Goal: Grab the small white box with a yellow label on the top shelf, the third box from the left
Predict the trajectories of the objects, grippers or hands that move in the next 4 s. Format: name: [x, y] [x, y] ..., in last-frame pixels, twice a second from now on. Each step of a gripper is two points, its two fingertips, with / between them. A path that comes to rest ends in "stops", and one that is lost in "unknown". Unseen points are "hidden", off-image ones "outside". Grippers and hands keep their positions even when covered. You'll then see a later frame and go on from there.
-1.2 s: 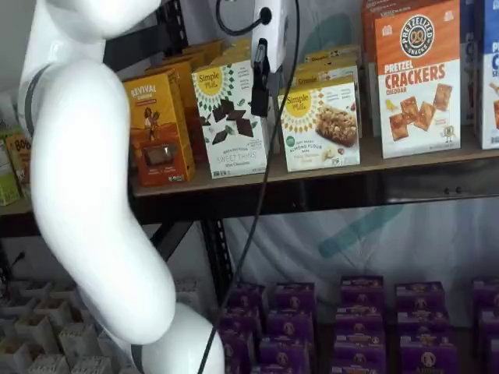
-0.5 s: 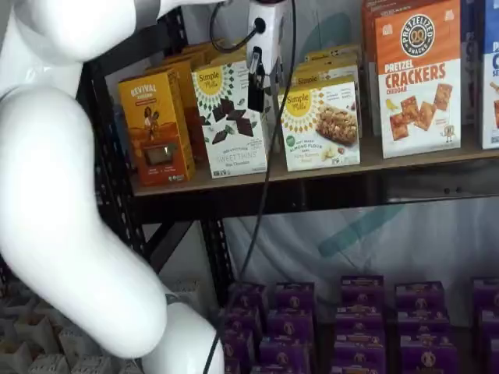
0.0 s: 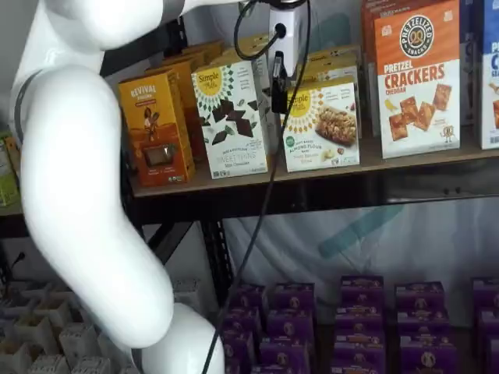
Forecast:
small white box with yellow label: [320, 125] [320, 125] [320, 125] [320, 125] [320, 125] [320, 125] [319, 125] [316, 127] [311, 130]
gripper: [277, 110]/[287, 79] [292, 111]/[300, 84] [298, 118]/[305, 97] [298, 123]/[304, 104] [298, 124]/[303, 107] [299, 122]/[303, 109] [300, 121]/[303, 110] [296, 121]/[299, 112] [292, 122]/[295, 114]

